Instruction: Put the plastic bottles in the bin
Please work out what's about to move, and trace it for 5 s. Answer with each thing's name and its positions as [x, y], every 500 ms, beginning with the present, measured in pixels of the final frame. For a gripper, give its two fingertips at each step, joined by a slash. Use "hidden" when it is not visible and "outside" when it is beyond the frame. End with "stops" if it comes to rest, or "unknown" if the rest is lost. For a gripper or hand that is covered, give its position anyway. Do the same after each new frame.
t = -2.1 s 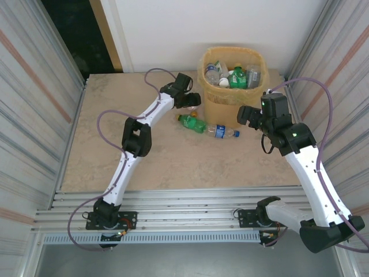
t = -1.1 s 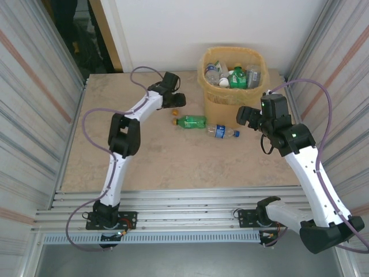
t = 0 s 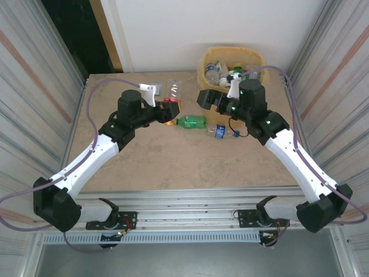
clear bottle with red label: [172, 100] [181, 101] [189, 98] [211, 83] [221, 77] [231, 70] [229, 74] [230, 76] [228, 80] [227, 84] [227, 86]
robot's left gripper: [171, 104]/[180, 105] [183, 104]/[190, 107] [185, 105]/[194, 110] [164, 97]/[179, 106] [146, 106]/[167, 111] stops
robot's right gripper: [199, 95]/[215, 99] [181, 91]/[197, 93] [182, 91]/[191, 92] [217, 64]/[228, 66] [232, 46]/[243, 50] [229, 58]/[240, 62] [220, 60]/[235, 65] [225, 62]/[243, 65] [227, 68]/[239, 69] [230, 71]/[242, 73] [233, 78]/[247, 81]

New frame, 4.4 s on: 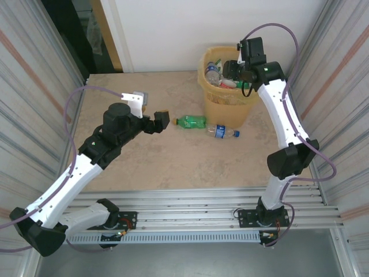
green bottle with yellow cap: [191, 122] [191, 123] [191, 123] [191, 124] [189, 124] [186, 124] [184, 124] [179, 121] [172, 103] [174, 99] [179, 95]
robot's left gripper: [146, 107]/[167, 112] [145, 107]/[165, 111] [143, 107]/[164, 111] [155, 119]/[174, 118] [174, 123]/[191, 119] [183, 124]/[200, 121] [181, 129]/[194, 128] [174, 129]/[184, 129] [166, 112]/[177, 112] [171, 106]/[181, 110] [176, 105]/[185, 110]
robot's right gripper: [229, 70]/[241, 71] [233, 79]/[247, 81] [233, 64]/[254, 66] [246, 82]/[271, 86] [265, 112]/[289, 121] [266, 115]/[290, 125] [265, 117]/[288, 127] [261, 115]/[284, 125] [229, 104]/[251, 109] [183, 93]/[201, 92] [172, 94]/[185, 94]

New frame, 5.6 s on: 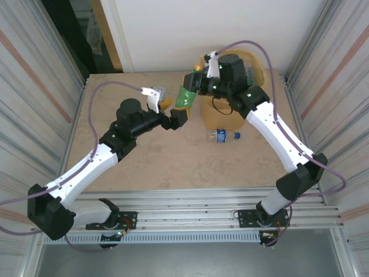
green bottle with yellow cap: [188, 91] [216, 62] [221, 56] [219, 58] [219, 60] [230, 66] [232, 68] stops
robot's left gripper: [173, 101]/[188, 109] [164, 99]/[181, 108] [163, 103]/[181, 111] [164, 104]/[181, 112] [163, 105]/[181, 112] [163, 105]/[181, 111] [161, 107]/[178, 112] [157, 110]/[175, 113] [153, 113]/[171, 115] [151, 115]/[169, 116] [150, 115]/[169, 116]
robot's right gripper: [184, 80]/[193, 81] [222, 46]/[230, 51] [222, 43]/[229, 50] [221, 47]/[229, 54] [219, 51]/[230, 60] [226, 55]/[240, 64] [239, 67]/[257, 76] [239, 120]/[257, 131] [226, 137]/[241, 151] [220, 135]/[235, 148] [216, 128]/[230, 142]

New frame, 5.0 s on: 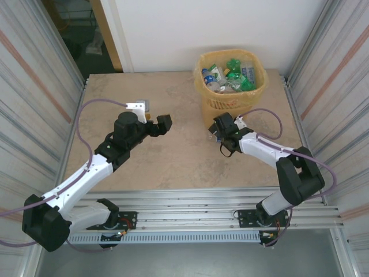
clear bottle with blue label: [223, 136] [223, 136] [223, 136] [224, 136] [228, 136] [229, 136] [233, 137] [244, 135] [265, 110] [255, 72] [233, 59]
robot's left gripper: [150, 115]/[169, 116] [150, 115]/[169, 116] [151, 116]/[170, 116] [152, 116]/[170, 116] [152, 116]/[170, 116] [152, 116]/[170, 116] [152, 116]/[170, 116] [151, 116]/[169, 116] [146, 117]/[165, 117] [146, 120]/[164, 119] [146, 121]/[164, 119]
robot's right gripper: [216, 128]/[230, 141] [215, 131]/[229, 143] [215, 129]/[229, 142] [218, 131]/[231, 142] [222, 133]/[237, 145] [221, 131]/[236, 143] [224, 136]/[235, 144] [233, 137]/[242, 143] [260, 119]/[270, 126] [248, 77]/[260, 81] [222, 58]/[234, 60]

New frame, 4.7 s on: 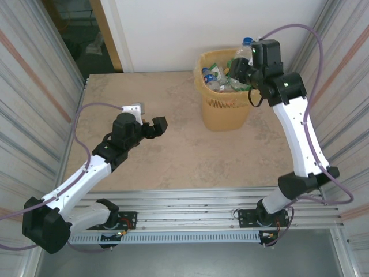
clear bottle with blue label: [242, 58] [228, 61] [216, 64] [218, 69] stops
robot's left gripper: [146, 120]/[164, 119] [146, 122]/[164, 120] [145, 122]/[164, 121] [145, 122]/[164, 121] [145, 122]/[164, 120] [143, 122]/[162, 120] [129, 120]/[150, 119] [110, 130]/[133, 128] [106, 131]/[129, 128] [98, 136]/[120, 131] [104, 133]/[125, 131]
robot's right gripper: [236, 67]/[248, 70] [217, 62]/[229, 64] [212, 70]/[223, 71] [210, 70]/[226, 71] [215, 69]/[231, 70] [213, 69]/[233, 71] [230, 72]/[255, 74] [262, 117]/[287, 123] [261, 137]/[285, 144] [255, 146]/[277, 150] [257, 141]/[277, 146]

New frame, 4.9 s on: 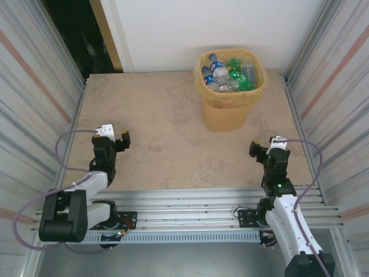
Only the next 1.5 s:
robot's left gripper: [103, 134]/[123, 131] [111, 134]/[131, 135] [117, 127]/[136, 131] [118, 129]/[137, 132]
robot's right gripper: [257, 142]/[278, 146] [256, 138]/[276, 142] [249, 136]/[268, 138] [244, 134]/[262, 135]

